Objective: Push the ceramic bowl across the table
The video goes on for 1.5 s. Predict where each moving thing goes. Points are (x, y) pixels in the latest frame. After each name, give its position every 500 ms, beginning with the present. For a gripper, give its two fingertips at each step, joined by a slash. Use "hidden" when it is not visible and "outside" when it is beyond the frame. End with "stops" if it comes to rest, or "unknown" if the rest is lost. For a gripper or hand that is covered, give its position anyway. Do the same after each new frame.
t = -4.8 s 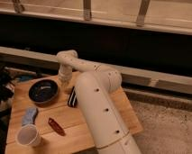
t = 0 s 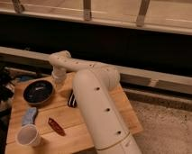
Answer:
black ceramic bowl: (39, 93) (36, 93) (32, 94) (30, 94)
robot gripper: (56, 90)/(58, 90) (53, 92)/(55, 91) (50, 92)/(52, 92) (48, 93)/(50, 92)

